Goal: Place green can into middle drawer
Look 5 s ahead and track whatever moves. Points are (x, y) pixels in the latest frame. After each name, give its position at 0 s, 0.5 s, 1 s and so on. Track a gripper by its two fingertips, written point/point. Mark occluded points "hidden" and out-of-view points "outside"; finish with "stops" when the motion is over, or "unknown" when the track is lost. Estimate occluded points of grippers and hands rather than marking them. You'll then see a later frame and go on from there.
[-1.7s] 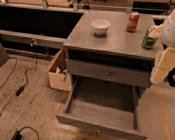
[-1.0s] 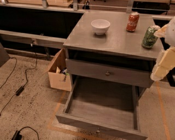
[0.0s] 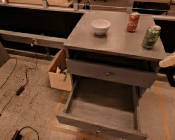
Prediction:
green soda can: (151, 37) (151, 37) (151, 37) (151, 37) (151, 37) (151, 37) (151, 37) (149, 37) (150, 38) (154, 44) (154, 51)
robot gripper: (160, 64)/(174, 41) (159, 53)/(174, 37) (155, 48)/(174, 35) (151, 46)/(173, 36) (148, 46)/(168, 40) (144, 44)/(162, 37) (140, 42)/(155, 33) (139, 40)/(149, 32) (143, 40)/(150, 34) (148, 45)/(155, 39) (147, 52)/(155, 46)

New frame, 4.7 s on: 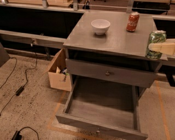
green soda can: (156, 45) (152, 53) (149, 61) (139, 72) (120, 88) (113, 94) (109, 100) (104, 103) (101, 102) (98, 100) (95, 98)
robot gripper: (149, 47)/(157, 41) (146, 55)/(154, 49) (143, 63)/(151, 57) (133, 74)/(141, 68) (115, 92)/(122, 84) (108, 98)/(114, 89) (104, 104)/(110, 95) (101, 107)/(106, 98) (98, 106)/(103, 97) (95, 104)/(100, 95) (93, 103)/(97, 93)

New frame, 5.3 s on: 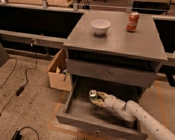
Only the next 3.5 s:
green soda can: (94, 97) (91, 98) (92, 100) stops
robot gripper: (91, 101)/(95, 92) (89, 102)/(93, 94) (87, 103)/(93, 93) (86, 105)/(95, 90) (86, 109)/(97, 88) (90, 108)/(99, 88) (98, 110)/(107, 92) (104, 110)/(113, 95)

